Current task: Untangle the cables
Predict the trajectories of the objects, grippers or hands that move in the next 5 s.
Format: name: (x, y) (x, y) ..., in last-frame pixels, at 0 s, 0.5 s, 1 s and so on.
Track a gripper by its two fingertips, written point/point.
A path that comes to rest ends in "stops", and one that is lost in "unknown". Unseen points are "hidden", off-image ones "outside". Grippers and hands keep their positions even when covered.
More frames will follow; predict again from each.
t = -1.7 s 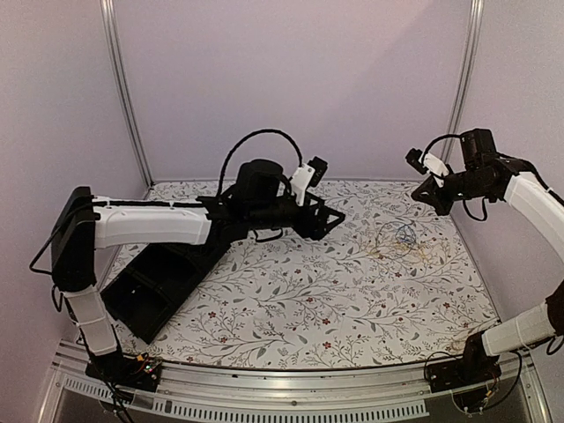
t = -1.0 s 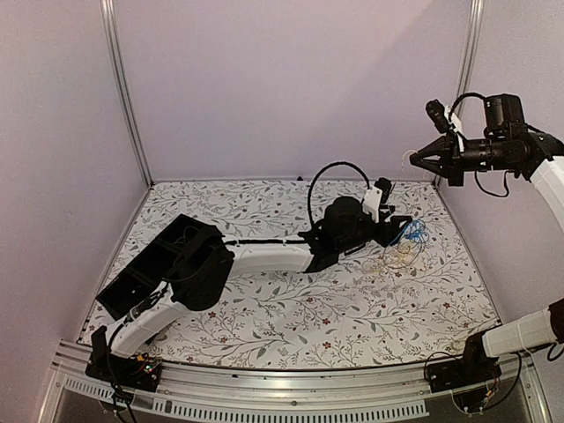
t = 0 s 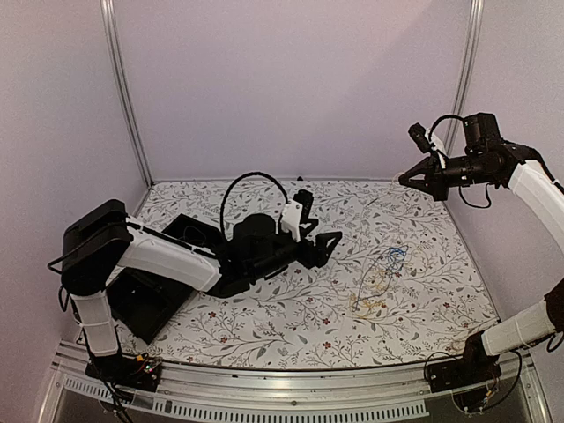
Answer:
yellow cable: (393, 222) (388, 234) (375, 243) (351, 250) (339, 253) (305, 208) (271, 132) (193, 85) (153, 118) (172, 191) (170, 225)
yellow cable: (369, 299) (369, 299) (368, 299) (365, 299) (362, 300) (340, 302) (327, 255) (336, 259) (342, 268) stops
blue cable: (395, 257) (389, 265) (377, 268) (356, 266) (349, 266) (350, 264) (357, 256) (369, 248) (376, 246) stops
black cable: (374, 278) (371, 282) (363, 286) (350, 288) (345, 292) (341, 278) (344, 255) (347, 254) (350, 256) stops
robot's left gripper: (317, 221)/(340, 234) (351, 190)/(373, 210) (375, 213)/(376, 214) (328, 202)/(329, 202) (324, 209)/(325, 209) (304, 163)/(305, 163) (223, 26)/(224, 26) outside (112, 23)/(113, 23) (185, 126)/(185, 126) (181, 157)/(181, 157)
robot's right gripper: (400, 181)/(400, 181) (393, 193)/(393, 193) (388, 204)/(389, 200) (363, 249)/(365, 242) (343, 268)/(346, 264) (347, 267)/(348, 265) (357, 259)/(358, 258) (372, 249)/(373, 249) (379, 249)/(386, 244) (384, 219)/(396, 206) (389, 230)/(401, 216)

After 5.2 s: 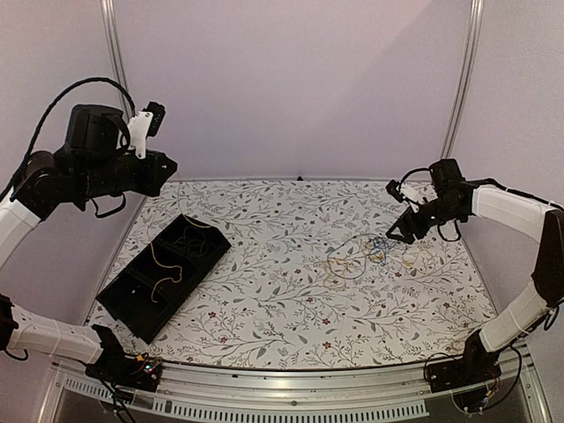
yellow cable: (169, 238) (170, 242) (173, 238) (163, 253) (157, 250) (156, 252) (153, 256) (152, 259) (150, 266) (154, 269) (160, 268)
robot's left gripper: (175, 167)/(175, 167) (183, 169)/(183, 169) (184, 169)/(185, 170) (150, 195)/(150, 195) (123, 187)/(124, 187) (126, 191)/(126, 191) (118, 196)/(119, 196) (113, 201)/(114, 201) (117, 205)/(117, 205) (146, 207)/(147, 207) (156, 210)/(156, 210)
robot's right gripper: (388, 235)/(401, 221) (387, 241)/(399, 227) (386, 243)/(398, 230) (386, 246)/(397, 234) (385, 249)/(397, 236) (385, 250)/(397, 238) (385, 252)/(396, 240) (385, 253)/(396, 241) (385, 256)/(396, 243) stops

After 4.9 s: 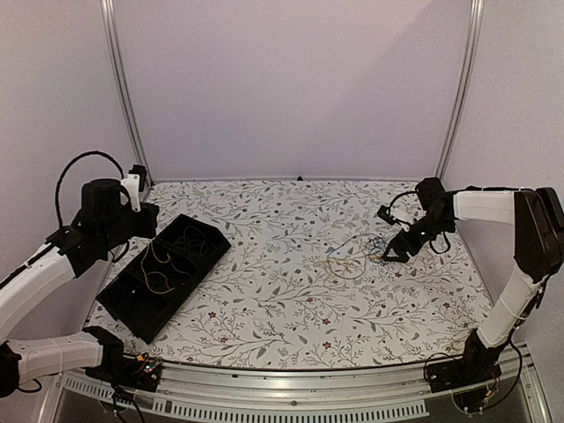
yellow cable: (159, 269) (164, 265) (164, 271) (163, 284) (164, 287) (162, 280) (163, 281) (167, 282) (169, 280) (170, 281) (160, 275)
robot's left gripper: (157, 209)/(157, 209) (164, 197)/(164, 197) (156, 211)/(156, 211) (153, 243)/(154, 243) (157, 259)/(157, 259) (137, 243)/(157, 234) (138, 266)/(152, 259) (156, 270)/(157, 270) (160, 259)/(160, 258) (157, 269)/(157, 269) (138, 239)/(155, 233)
robot's right gripper: (385, 258)/(397, 245) (384, 262)/(395, 249) (384, 262)/(395, 249) (382, 265)/(393, 251) (382, 266)/(392, 252) (380, 268)/(390, 254) (378, 270)/(387, 256) stops

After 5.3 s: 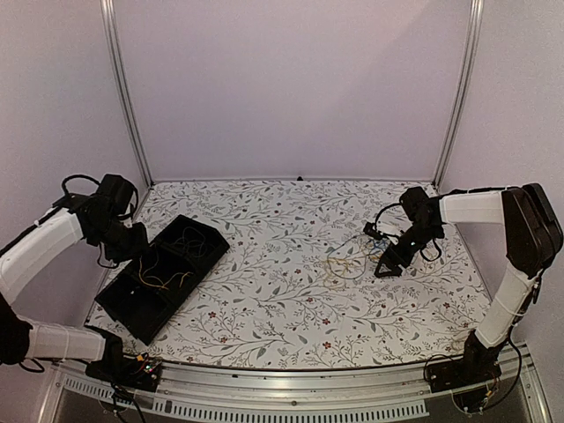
yellow cable: (159, 275) (166, 280) (168, 282) (170, 280) (169, 270) (167, 262) stops
yellow cable: (344, 269) (344, 269) (344, 269) (344, 269) (344, 269) (344, 269) (344, 269) (344, 269) (344, 269) (343, 268) (337, 257)
black three-compartment bin: (162, 277) (162, 277) (161, 279) (161, 279) (164, 272) (167, 266) stops
robot's left gripper: (135, 257)/(150, 252) (152, 269)/(152, 269) (164, 279)/(164, 279) (170, 272)/(170, 272) (165, 255)/(178, 251) (146, 237)/(166, 231) (242, 201)/(257, 202) (307, 273)/(319, 276) (326, 266)/(335, 267) (330, 267)/(331, 267) (329, 234)/(329, 234)
robot's right gripper: (377, 275)/(386, 260) (376, 275)/(386, 260) (376, 275)/(386, 261) (376, 277)/(385, 262) (376, 277)/(386, 262) (374, 279)/(383, 264) (373, 256)/(380, 238) (362, 270)/(367, 252) (360, 276)/(365, 259) stops

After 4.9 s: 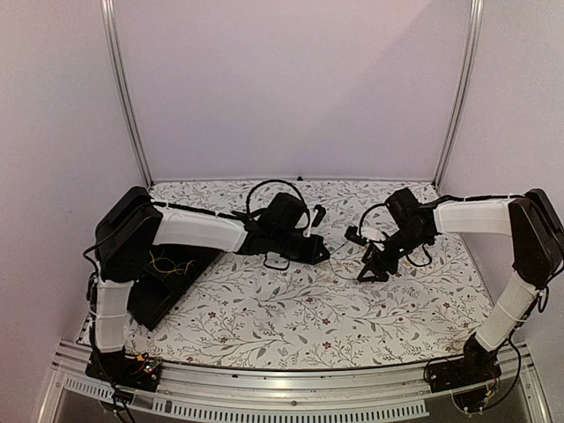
yellow cable: (342, 266) (335, 239) (336, 230) (350, 218) (364, 200) (363, 188) (371, 181) (388, 149) (387, 140) (363, 184) (351, 208)
blue cable: (378, 248) (377, 246) (376, 245) (376, 245) (371, 246) (364, 250) (366, 249) (367, 249) (364, 252) stops
black cable: (354, 256) (357, 242) (359, 241) (366, 237) (369, 232) (365, 231) (369, 230) (372, 242) (365, 266) (360, 269) (360, 269)
robot's left gripper: (327, 255)/(327, 255) (324, 203)/(324, 203) (327, 202)/(327, 202) (341, 187)/(349, 187) (367, 196)/(371, 196) (313, 188)/(327, 191) (352, 207)/(373, 220) (363, 227)/(363, 228) (341, 241)/(354, 249) (310, 201)/(328, 214) (343, 191)/(359, 202)
robot's right gripper: (359, 279)/(364, 262) (352, 201)/(358, 177) (340, 209)/(344, 193) (346, 192)/(347, 192) (367, 162)/(367, 161) (373, 168)/(374, 167) (377, 156)/(377, 156) (396, 123)/(396, 123) (405, 97)/(405, 97) (378, 174)/(378, 174) (360, 193)/(360, 193)

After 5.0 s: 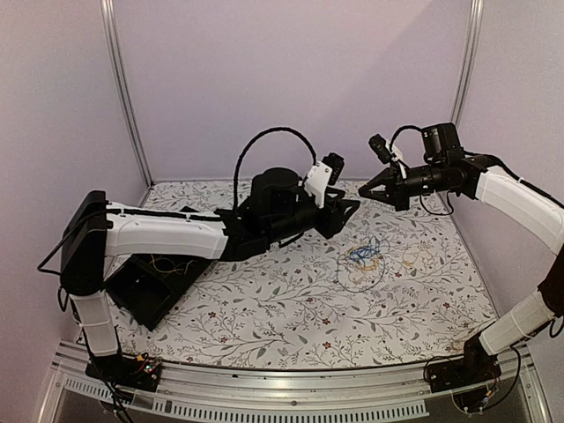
yellow cable: (351, 208) (327, 190) (266, 185) (197, 215) (167, 245) (161, 253) (160, 254) (159, 255) (160, 263) stops
robot's left gripper: (344, 194)/(358, 204) (333, 202)/(333, 203) (256, 162)/(257, 162) (170, 199)/(170, 199) (153, 228)/(154, 228) (138, 229)/(138, 229) (160, 242)/(161, 242) (149, 239)/(149, 239) (154, 257)/(155, 257) (170, 252)/(171, 252) (142, 233)/(159, 229)
robot's right gripper: (360, 193)/(360, 193) (362, 210)/(363, 208) (366, 234)/(369, 225) (367, 237)/(371, 227) (367, 239)/(371, 227) (366, 245)/(370, 234) (367, 249)/(370, 238) (367, 253)/(370, 242) (367, 256)/(371, 245) (367, 259)/(371, 248) (366, 263)/(370, 252)

